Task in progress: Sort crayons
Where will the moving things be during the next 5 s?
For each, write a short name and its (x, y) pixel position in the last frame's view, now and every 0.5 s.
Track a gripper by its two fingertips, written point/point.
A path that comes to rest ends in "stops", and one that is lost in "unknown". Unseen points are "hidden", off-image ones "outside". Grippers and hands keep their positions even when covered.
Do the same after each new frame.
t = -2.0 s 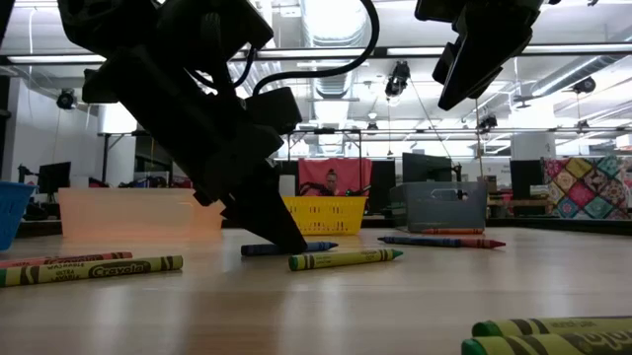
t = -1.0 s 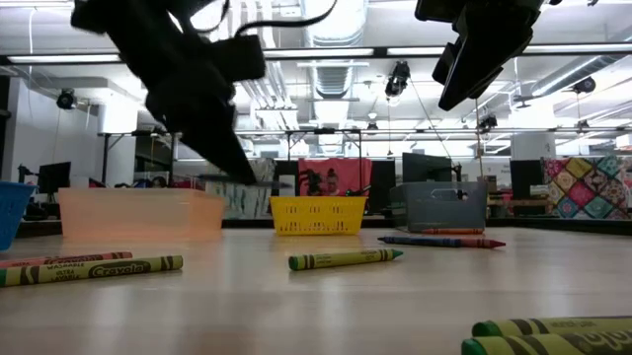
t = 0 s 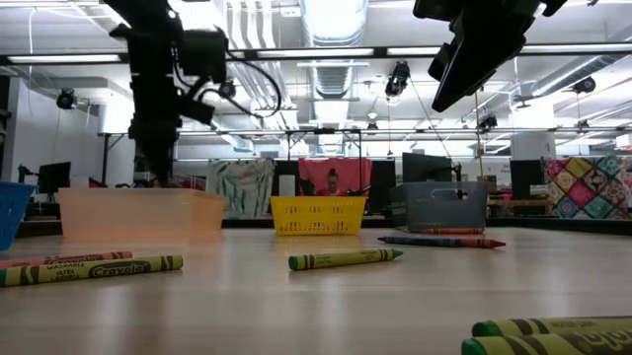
robot's left gripper: (162, 176)/(162, 176) (150, 204)/(150, 204) (157, 214)/(156, 214) (163, 212)/(161, 215) (184, 186)/(185, 188) (225, 125)/(229, 123) (258, 76)/(260, 71) (261, 69)/(263, 64) (265, 56)/(267, 51) stops
robot's right gripper: (443, 104)/(440, 108) (440, 105)/(437, 109) (439, 106)/(436, 109) (435, 107)/(432, 110) (426, 113)/(425, 116) (485, 150)/(487, 152) (571, 147)/(574, 150) outside outside outside outside

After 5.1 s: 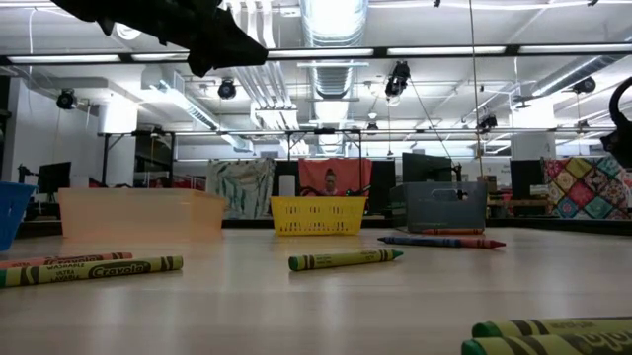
red crayon: hidden (591, 182) (403, 115) (354, 139) (325, 172) (307, 204) hidden hidden hidden hidden hidden
robot's left gripper: (263, 60)/(265, 56) (264, 58)/(266, 54) (265, 54)/(268, 49) (267, 46)/(270, 41) (267, 47)/(269, 41) (266, 48)/(269, 43) (263, 54)/(265, 45) (254, 32)/(254, 18) (257, 45)/(258, 29) (285, 97)/(287, 87) (305, 142)/(310, 135)
robot's right gripper: outside (570, 174)/(570, 174) (399, 97)/(400, 98) (352, 121)/(352, 121) (323, 165)/(323, 165) (305, 186)/(308, 184) (310, 130)/(312, 130) (354, 71)/(355, 74) (425, 77)/(423, 85) (542, 140)/(538, 145) (607, 149)/(600, 154)

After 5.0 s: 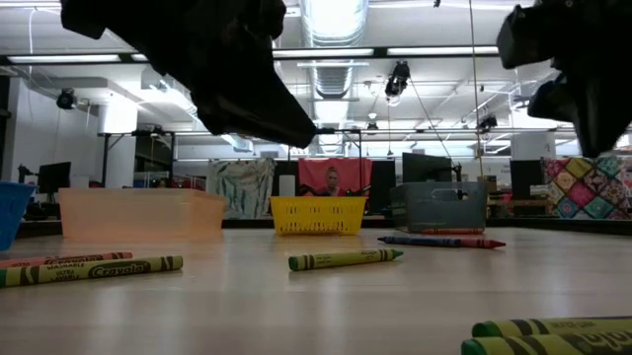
green crayon with yellow wrapper: (346, 259) (346, 259) (346, 259) (344, 196) (343, 132) hidden hidden hidden hidden hidden hidden
robot's left gripper: (305, 142)/(310, 135) (327, 203)/(339, 198) (342, 253)/(359, 260) (341, 267)/(343, 268) (356, 162)/(356, 162) outside outside outside outside outside outside
robot's right gripper: (607, 149)/(600, 154) (584, 134)/(578, 139) (604, 118)/(595, 123) (591, 110)/(582, 114) (534, 85)/(526, 88) (455, 20)/(450, 24) outside outside outside outside outside

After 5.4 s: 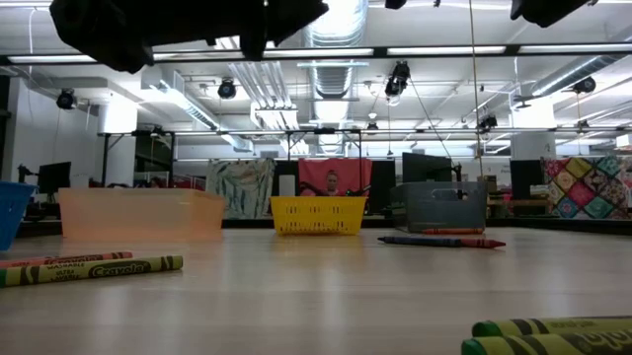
green crayon with yellow wrapper: hidden (347, 62) (392, 138) hidden hidden hidden hidden hidden hidden hidden hidden
robot's left gripper: (326, 3)/outside (319, 39)/(331, 27) (318, 43)/(329, 30) (305, 47)/(316, 38) (280, 29)/(290, 19) (280, 32)/(289, 22) (281, 46)/(290, 37) (306, 71)/(311, 63) (362, 109)/(367, 107) (395, 188)/(397, 196) (399, 224)/(401, 234)
robot's right gripper: outside (337, 29)/(337, 29) (381, 125)/(381, 125) (418, 193)/(419, 193) (423, 207)/(423, 207) (420, 207)/(426, 206) (419, 171)/(424, 171) (413, 103)/(416, 106) (436, 87)/(437, 93) (449, 85)/(447, 91) (447, 87)/(446, 92)

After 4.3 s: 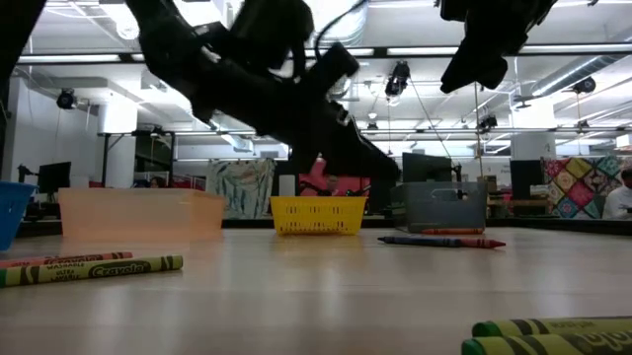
blue crayon: (420, 242) (420, 242) (420, 242) (423, 242) (422, 241) (391, 198) (339, 127) (205, 139) (160, 161) (172, 181) hidden
red crayon: (465, 243) (465, 243) (465, 243) (467, 243) (461, 240) (456, 238) (452, 236) stops
robot's left gripper: (391, 164)/(395, 171) (395, 213)/(396, 222) (398, 232)/(400, 240) (399, 236)/(400, 240) (396, 242)/(396, 242) (383, 218)/(383, 218) (321, 126)/(321, 126) (192, 128)/(192, 128) (149, 148)/(149, 148) (163, 173)/(163, 173) (169, 193)/(169, 193)

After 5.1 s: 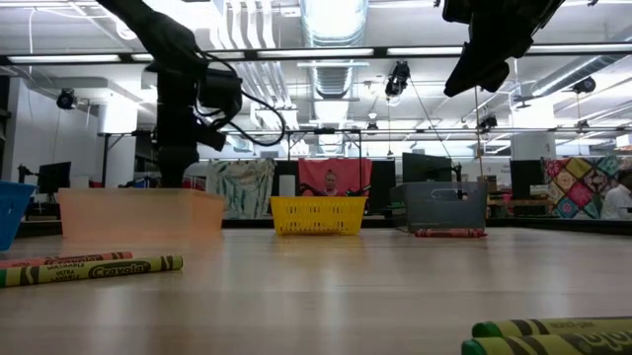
red crayon: (450, 234) (450, 234) (450, 234) (450, 234) (450, 234) (450, 234) (450, 234) (450, 234) (451, 234) (452, 234) (436, 213)
robot's left gripper: (172, 194)/(172, 194) (165, 204)/(165, 204) (164, 204)/(165, 207) (182, 176)/(184, 178) (221, 111)/(223, 108) (226, 87)/(229, 83) (228, 84)/(231, 79) (228, 84)/(230, 80) (228, 84)/(230, 80) (232, 79)/(235, 74) (253, 68)/(256, 62)
robot's right gripper: (450, 89)/(449, 93) (450, 89)/(449, 93) (445, 84)/(444, 88) (445, 85)/(444, 89) (431, 104)/(432, 107) (439, 153)/(440, 154) (457, 188)/(454, 187) (455, 207)/(450, 205) (452, 239)/(448, 235) (451, 240)/(450, 239) (437, 214)/(437, 214)

